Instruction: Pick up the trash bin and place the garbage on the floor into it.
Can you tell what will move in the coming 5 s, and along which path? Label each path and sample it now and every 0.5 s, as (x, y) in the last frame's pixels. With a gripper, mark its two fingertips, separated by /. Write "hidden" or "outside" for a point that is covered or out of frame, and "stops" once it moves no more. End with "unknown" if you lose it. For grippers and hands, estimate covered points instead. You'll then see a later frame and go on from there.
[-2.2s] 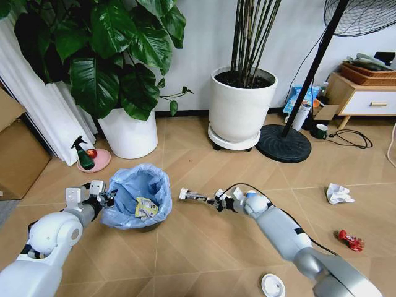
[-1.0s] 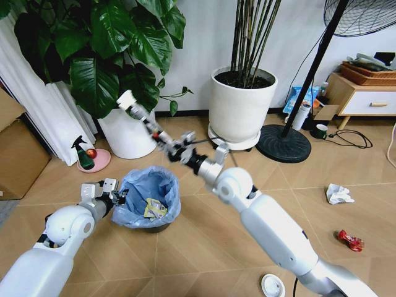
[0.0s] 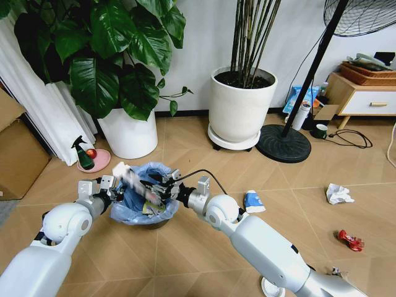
trash bin with blue liner: (145, 196) (144, 196) (143, 197) (142, 200) (143, 202) (143, 204) stops
crushed bottle with white cap: (137, 184) (146, 198) (153, 210) (152, 213) (152, 216) (153, 218) stops
robot's left gripper: (125, 188)/(126, 188) (125, 187)/(125, 187) (124, 189)/(124, 189) (121, 193)/(121, 193) (122, 194)/(122, 194) (124, 196)/(124, 196) stops
robot's right gripper: (150, 176)/(142, 182) (163, 159)/(146, 171) (220, 161)/(203, 171) (249, 194)/(234, 206) (277, 237)/(261, 250) (292, 271)/(277, 286) (290, 272)/(275, 286) (285, 270)/(273, 281) (282, 273)/(272, 283) (279, 275)/(272, 281) (275, 277)/(275, 277)

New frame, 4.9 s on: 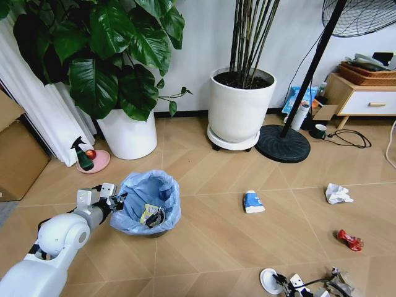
trash bin with blue liner: (146, 204) (146, 204) (147, 205) (149, 206) (152, 207) (155, 206) stops
crushed bottle with white cap: (156, 218) (156, 219) (156, 220) (158, 222) (160, 223) stops
white round cup lid: (271, 281) (269, 266) (257, 225) (232, 182) (198, 170) (166, 182) (162, 199) (162, 210) stops
robot's left gripper: (126, 195)/(126, 195) (127, 196)/(127, 196) (128, 196)/(128, 196) (130, 196)/(130, 196) (134, 195)/(134, 195) (139, 193)/(139, 193) (139, 192)/(140, 192) (139, 191)/(139, 191) stops
robot's right gripper: (275, 277)/(274, 278) (273, 262)/(273, 262) (264, 222)/(263, 222) (239, 171)/(239, 171) (199, 159)/(199, 159) (166, 175)/(166, 175) (164, 181)/(161, 187) (182, 162)/(169, 177) (246, 163)/(229, 171) (267, 188)/(250, 192) (264, 199)/(248, 202)

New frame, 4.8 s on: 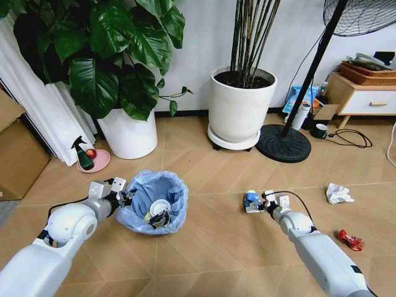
blue and white paper cup: (254, 202) (252, 202) (251, 202) (253, 201) (253, 197) (249, 181) (221, 156) (184, 154) (165, 174) (157, 196) (155, 212)
robot's right gripper: (265, 197)/(248, 200) (260, 201)/(244, 203) (256, 202)/(245, 204) (251, 203)/(249, 203) (251, 202)/(251, 202) (248, 182)/(248, 182) (225, 160)/(225, 160) (175, 159)/(175, 159) (159, 183)/(159, 183) (162, 191)/(159, 195) (172, 178)/(159, 191)

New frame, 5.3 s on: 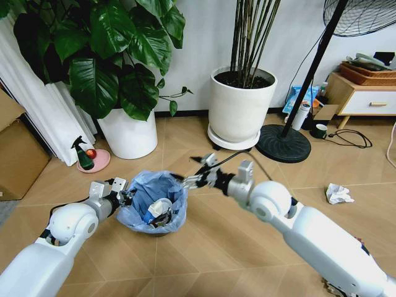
crumpled brown paper: (340, 284) (340, 284) (340, 284) (340, 284) (338, 283) (332, 272) (325, 261) (311, 258) (291, 256) (271, 255) (251, 253)
crushed red can: (351, 241) (351, 241) (351, 241) (351, 241) (350, 239) (344, 232) (338, 224) (323, 220) (306, 219) (289, 217) (272, 216)
robot's right gripper: (191, 157)/(174, 172) (235, 152)/(215, 162) (273, 174)/(250, 181) (294, 191)/(269, 196) (296, 190)/(271, 196) (296, 194)/(270, 199) (296, 198)/(271, 203) (295, 198)/(270, 204) stops

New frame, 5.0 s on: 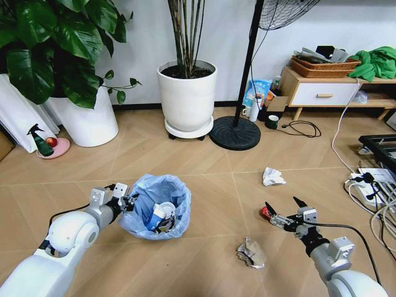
crumpled brown paper: (251, 253) (231, 254) (232, 254) (232, 254) (232, 254) (232, 253) (233, 251) (236, 244) (237, 235) (233, 196) (217, 156)
crushed red can: (272, 216) (254, 217) stops
robot's right gripper: (292, 198)/(268, 203) (291, 199)/(267, 205) (266, 217)/(251, 232) (252, 232)/(241, 248) (243, 235)/(232, 251) (240, 237)/(229, 252) (240, 238)/(230, 251) (235, 242)/(231, 247) (237, 237)/(237, 237) (238, 194)/(238, 194) (218, 152)/(218, 152)

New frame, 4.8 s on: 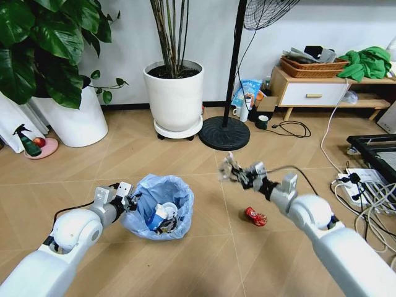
trash bin with blue liner: (158, 207) (166, 205) (174, 199) (172, 199) (170, 199) (168, 199) (166, 199) (164, 199) (165, 200) stops
crushed bottle with white cap: (168, 225) (176, 222) (184, 216) (182, 216) (181, 216) (179, 216) (176, 217) (175, 217) (177, 218) stops
white round cup lid: (169, 211) (176, 209) (184, 204) (182, 203) (180, 203) (178, 203) (176, 203) (174, 203) (176, 204) stops
blue and white paper cup: (158, 217) (166, 215) (174, 210) hidden hidden hidden hidden hidden hidden hidden hidden
crumpled brown paper: (229, 168) (200, 159) (174, 181) (169, 191) (164, 201) (160, 209) (157, 209) (155, 209) (157, 210) stops
robot's left gripper: (141, 195)/(141, 195) (151, 193)/(151, 193) (158, 187)/(158, 187) (158, 186)/(158, 186) (157, 185)/(157, 185) (150, 186)/(151, 186) (147, 186)/(147, 186) (147, 188)/(147, 188) (148, 188)/(148, 188) stops
robot's right gripper: (228, 163)/(227, 163) (194, 160)/(194, 160) (176, 179)/(175, 180) (180, 179)/(172, 190) (187, 175)/(173, 192) (223, 159)/(207, 171) (269, 178)/(253, 185) (272, 209)/(257, 216) (264, 215)/(250, 221) (259, 217)/(249, 221) (256, 216)/(248, 220)

